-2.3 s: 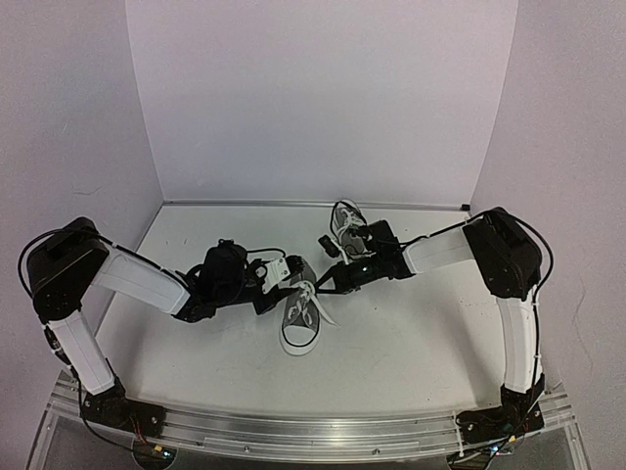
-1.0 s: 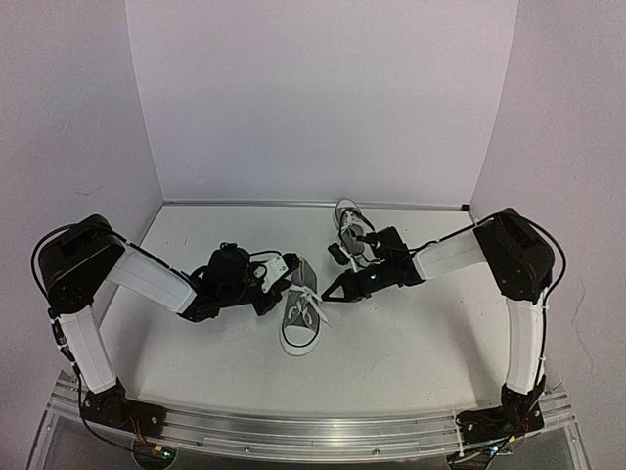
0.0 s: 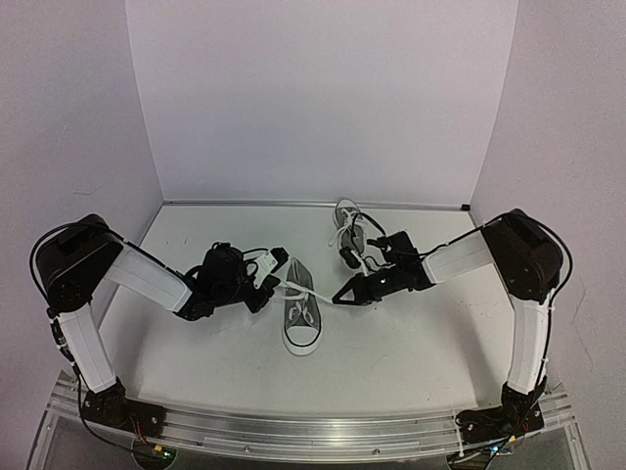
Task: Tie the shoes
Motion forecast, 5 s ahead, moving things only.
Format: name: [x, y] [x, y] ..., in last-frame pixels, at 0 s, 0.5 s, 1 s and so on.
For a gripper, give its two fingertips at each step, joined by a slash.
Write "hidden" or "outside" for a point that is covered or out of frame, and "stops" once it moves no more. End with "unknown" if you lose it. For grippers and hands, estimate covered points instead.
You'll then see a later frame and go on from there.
left gripper: [281, 282]/[279, 280] [279, 286]/[277, 284] [280, 298]/[279, 295] [282, 310]/[281, 306] [281, 305]/[280, 302] [279, 299]/[278, 295] [281, 304]/[281, 300] [298, 308]/[298, 305] [327, 309]/[327, 306] [334, 323]/[335, 319] [338, 343]/[340, 339]
right gripper: [333, 302]/[333, 299] [332, 302]/[332, 299] [330, 300]/[330, 296] [329, 299]/[329, 294] [333, 300]/[333, 295] [337, 300]/[336, 295] [339, 301]/[338, 296] [339, 302]/[338, 298] [341, 298]/[340, 295] [338, 294]/[337, 290] [337, 288]/[336, 284]

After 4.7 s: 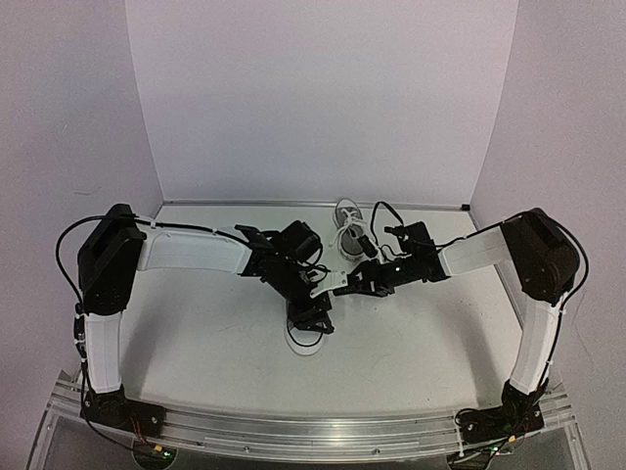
left gripper: [333, 332]/[334, 328] [340, 348]/[342, 344] [303, 301]/[304, 295] [285, 277]/[285, 272] [289, 283]/[290, 277] [288, 282]/[288, 278] [284, 278]/[284, 275] [280, 274]/[280, 271] [278, 270]/[278, 266] [278, 269]/[278, 266] [275, 262]/[275, 259]
right gripper: [335, 294]/[334, 290] [338, 284]/[337, 280] [336, 289]/[335, 284] [334, 290]/[333, 285] [332, 287]/[332, 283] [332, 287]/[332, 283] [332, 287]/[332, 283] [331, 287]/[331, 283] [327, 290]/[327, 286] [306, 306]/[306, 301] [308, 307]/[308, 304]

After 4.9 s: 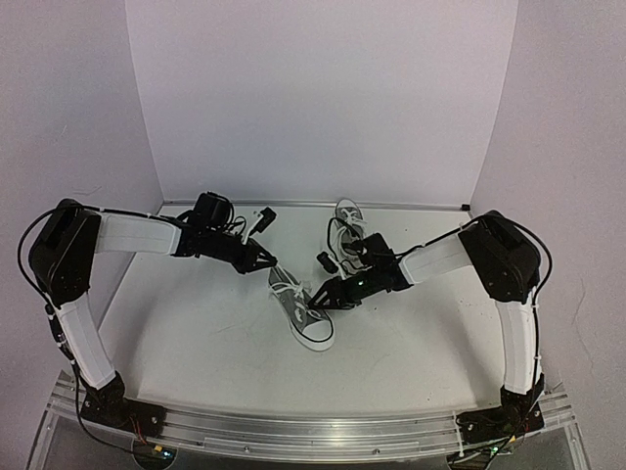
left gripper: [277, 263]/[277, 260] [266, 256]/[266, 253] [266, 263]/[266, 259] [269, 279]/[269, 275] [271, 278]/[271, 275] [272, 276]/[272, 272] [274, 279]/[274, 275] [282, 282]/[282, 277] [285, 281]/[285, 278] [278, 280]/[278, 276] [276, 279]/[276, 275]
right gripper: [308, 307]/[308, 304] [308, 308]/[308, 304] [305, 312]/[305, 308] [318, 297]/[317, 293] [320, 301]/[315, 295] [316, 296]/[309, 291] [312, 294]/[309, 291] [311, 294]/[309, 291] [313, 295]/[311, 292] [317, 299]/[316, 296] [321, 301]/[320, 298]

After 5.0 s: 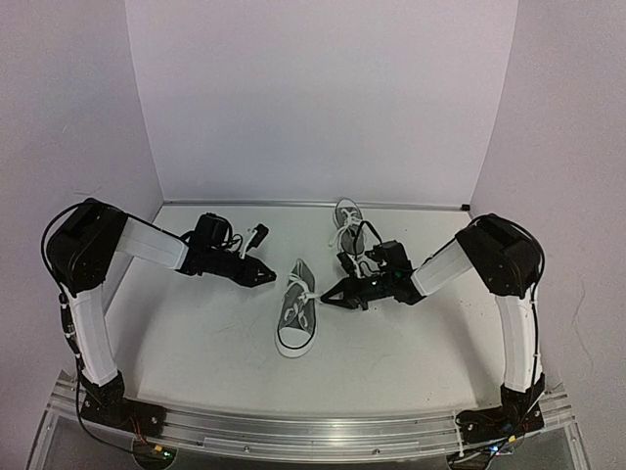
gray sneaker with white laces: [296, 310] [296, 310] [296, 310] [296, 310] [296, 310] [299, 309] [300, 309] [298, 308] [294, 307] [289, 314] [285, 320]
left gripper: [276, 279]/[276, 275] [287, 277]/[287, 273] [296, 279]/[296, 276] [292, 279]/[292, 276] [280, 278]/[280, 274] [274, 276]/[274, 273] [277, 269]/[277, 264] [270, 252]/[254, 234] [261, 250]/[248, 231] [247, 244]/[235, 225] [233, 238]/[223, 218]
right gripper: [321, 301]/[320, 298] [318, 295]/[317, 292] [318, 295]/[317, 292] [319, 297]/[319, 294] [324, 304]/[323, 301] [321, 294]/[320, 292] [329, 285]/[321, 276] [285, 344]/[283, 340] [293, 360]/[291, 355] [322, 326]/[321, 321] [352, 292]/[351, 287]

